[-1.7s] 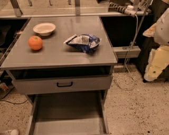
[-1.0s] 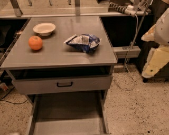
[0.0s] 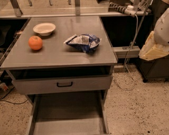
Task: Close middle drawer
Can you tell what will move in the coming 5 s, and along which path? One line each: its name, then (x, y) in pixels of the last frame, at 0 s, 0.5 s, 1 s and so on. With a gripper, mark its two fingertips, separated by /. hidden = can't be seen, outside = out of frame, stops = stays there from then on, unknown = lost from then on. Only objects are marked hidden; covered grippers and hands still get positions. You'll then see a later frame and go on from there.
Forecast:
robot gripper: (139, 55)/(140, 57) (148, 66)/(149, 68) (155, 74)/(156, 77) (158, 86)/(159, 89) (153, 106)/(155, 109) (145, 127)/(147, 132) (139, 131)/(141, 134) outside outside outside outside

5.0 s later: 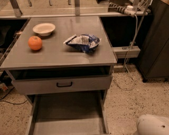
gray drawer with black handle: (68, 115) (68, 115) (68, 115) (68, 115) (68, 115) (68, 115) (68, 115) (67, 114) (67, 114) (67, 113) (66, 112)
robot gripper: outside outside outside outside outside outside outside outside (97, 134)/(98, 134) (95, 132)/(97, 133) (94, 129)/(95, 131)

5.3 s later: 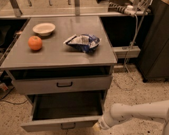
gray drawer with black handle: (66, 111) (66, 108) (66, 106) (66, 105) (66, 105) (66, 104) (67, 103) (67, 101) (67, 100) stops
robot gripper: (93, 127)/(95, 130) (93, 125)/(94, 127) (92, 121)/(94, 124) (92, 118)/(93, 121) (91, 115)/(93, 118) (91, 113)/(92, 115) (89, 110)/(90, 113) (87, 107)/(88, 110) (85, 105)/(86, 108) (84, 105)/(86, 107) (90, 109)/(91, 112)

